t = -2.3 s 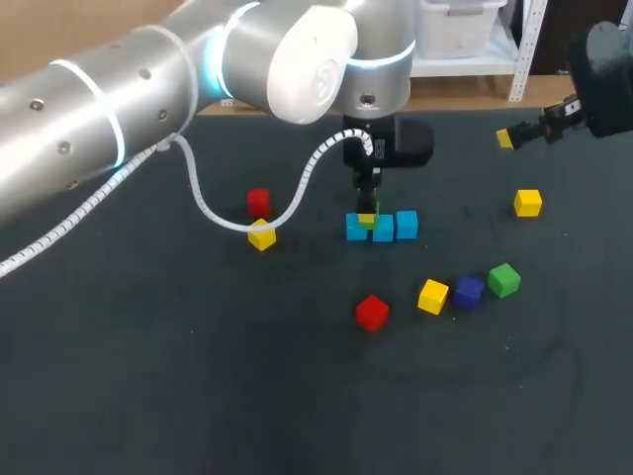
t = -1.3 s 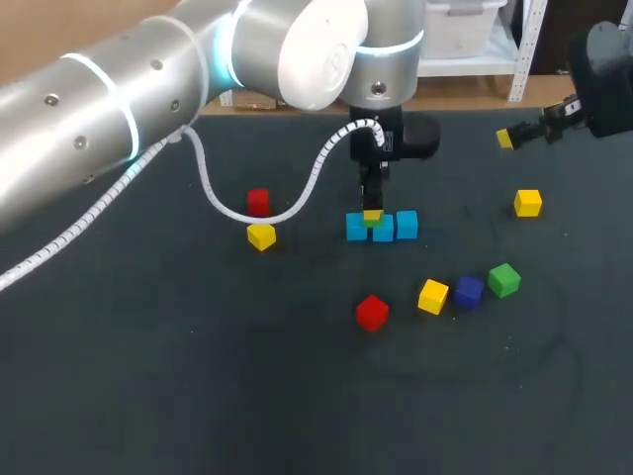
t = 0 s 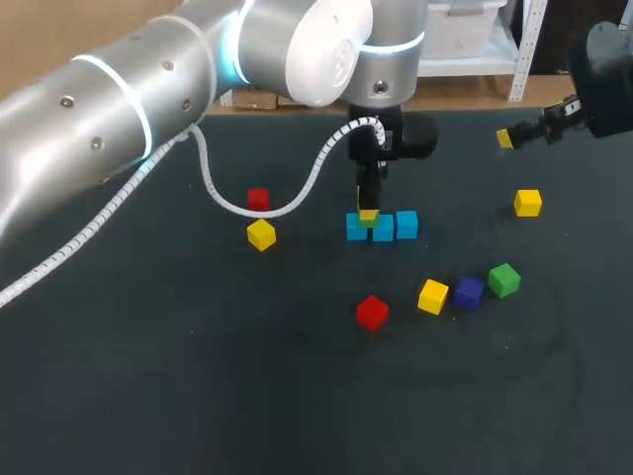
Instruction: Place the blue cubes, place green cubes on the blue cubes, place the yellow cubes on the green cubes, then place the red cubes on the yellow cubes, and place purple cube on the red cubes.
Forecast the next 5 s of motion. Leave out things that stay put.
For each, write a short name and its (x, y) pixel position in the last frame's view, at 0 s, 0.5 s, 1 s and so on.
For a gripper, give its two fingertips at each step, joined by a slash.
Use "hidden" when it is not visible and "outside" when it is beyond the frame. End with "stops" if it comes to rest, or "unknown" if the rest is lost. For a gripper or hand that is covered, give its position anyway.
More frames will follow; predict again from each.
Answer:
robot's left gripper: (366, 203)/(367, 215) (366, 201)/(367, 216) (365, 191)/(368, 221) (365, 199)/(367, 212) (367, 184)/(370, 210) (313, 163)/(330, 205) (246, 159)/(276, 206) (179, 159)/(220, 208) (186, 115)/(225, 169) (198, 83)/(236, 140) (204, 85)/(241, 141)

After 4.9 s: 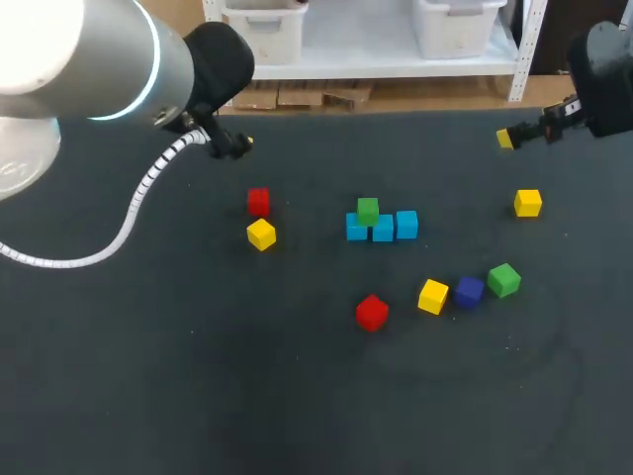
green cube: (504, 280) (504, 280) (504, 280) (504, 280) (504, 280) (504, 280) (506, 278) (499, 256) (456, 228) (434, 221) (420, 220)
robot's right gripper: (504, 140)/(547, 118) (504, 148)/(546, 123) (508, 194)/(549, 160) (514, 264)/(555, 231) (499, 278)/(534, 246) (496, 289)/(528, 259) (499, 283)/(520, 264) (496, 269)/(503, 256) (461, 228)/(460, 212) (417, 225)/(413, 210) (407, 225)/(403, 210)

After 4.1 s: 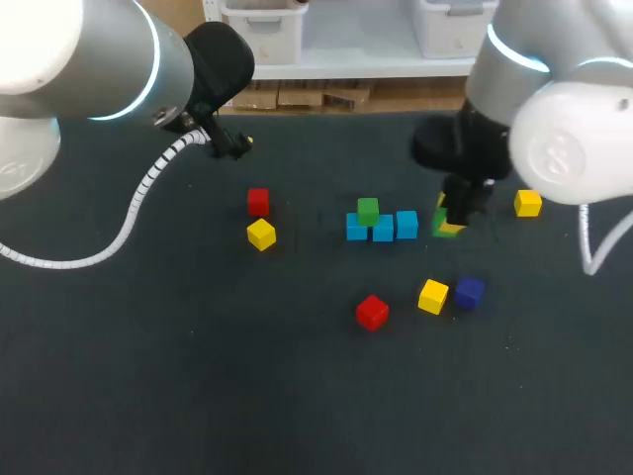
green cube: (446, 223) (432, 221) (417, 219) (403, 218) stops
robot's right gripper: (449, 229)/(447, 213) (413, 225)/(409, 210) (406, 224)/(402, 210) (402, 224)/(399, 210) (400, 224)/(397, 210) (398, 220)/(395, 206) (398, 219)/(396, 205) (401, 220)/(398, 206) (402, 226)/(398, 202) (412, 212)/(410, 171) (419, 232)/(414, 190)

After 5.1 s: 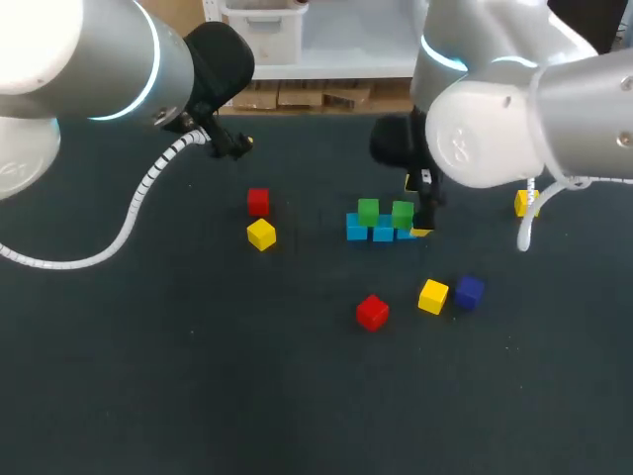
robot's right gripper: (417, 233)/(412, 191) (413, 221)/(410, 200) (414, 228)/(407, 192) (413, 220)/(409, 201) (413, 218)/(410, 203) (414, 219)/(411, 205) (415, 221)/(411, 207) (418, 231)/(409, 195) (415, 231)/(409, 188) (414, 229)/(409, 185) (413, 223)/(410, 193)

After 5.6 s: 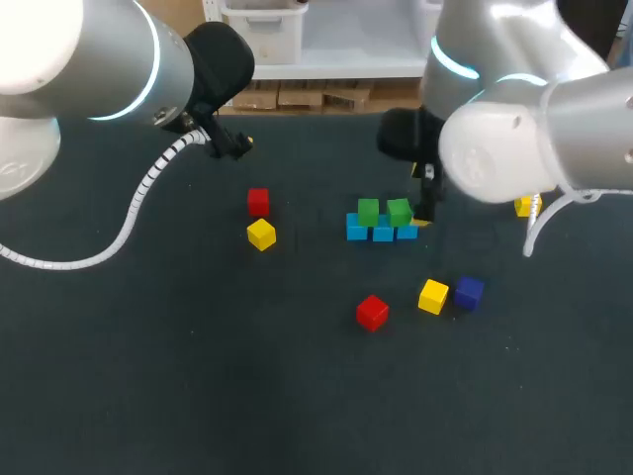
yellow cube: (433, 297) (433, 297) (433, 297) (433, 297) (433, 298) (434, 261) (421, 236) (404, 216) (388, 196) stops
robot's right gripper: (418, 222)/(419, 179) (431, 230)/(438, 186) (439, 279)/(446, 231) (429, 309)/(438, 261) (434, 312)/(439, 286) (437, 276)/(437, 260) (421, 204)/(417, 186) (392, 202)/(389, 186) stops

